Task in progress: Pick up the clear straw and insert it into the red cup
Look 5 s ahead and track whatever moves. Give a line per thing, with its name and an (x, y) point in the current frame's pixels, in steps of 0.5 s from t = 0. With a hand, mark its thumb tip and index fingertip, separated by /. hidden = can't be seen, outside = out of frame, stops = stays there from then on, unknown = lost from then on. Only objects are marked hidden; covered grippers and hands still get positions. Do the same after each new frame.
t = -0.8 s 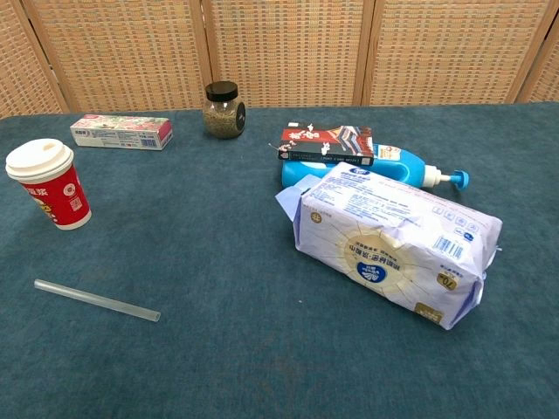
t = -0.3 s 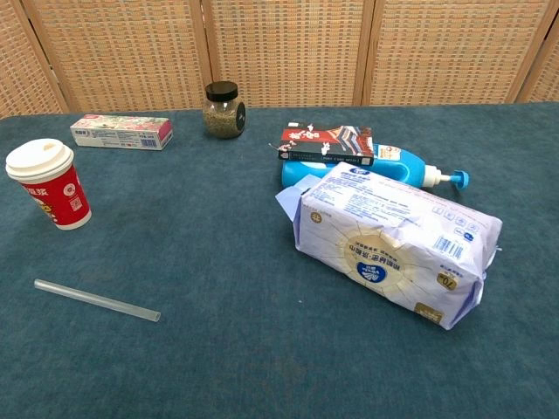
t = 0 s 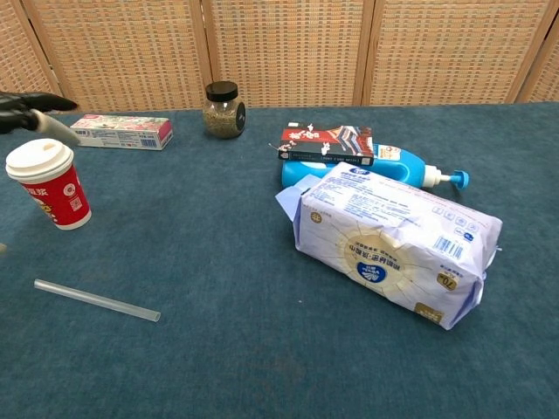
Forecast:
clear plastic straw: (97, 300) (97, 300) (97, 300) (97, 300) (97, 300) (97, 297) (97, 291) (89, 226) (44, 119) (10, 75) (5, 75)
five-fingered robot hand: (5, 249)/(78, 142) (109, 278)/(145, 235) (131, 299)/(154, 273) (137, 308)/(156, 289) (142, 319)/(158, 302) (142, 321)/(155, 308) (142, 317)/(150, 307) (130, 230)/(135, 221) (54, 78)/(56, 70) outside outside

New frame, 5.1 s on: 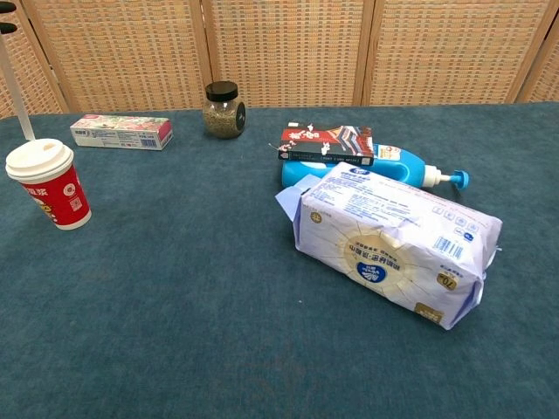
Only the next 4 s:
clear plastic straw: (10, 73) (23, 73) (26, 80) (31, 94) (38, 115) (49, 142) (56, 154) stops
five-fingered robot hand: (0, 15)/(0, 3) (3, 14)/(0, 3) (8, 17)/(8, 5) (14, 32)/(15, 21) (25, 57)/(27, 47) (45, 89)/(46, 81) (46, 102)/(46, 57) outside outside

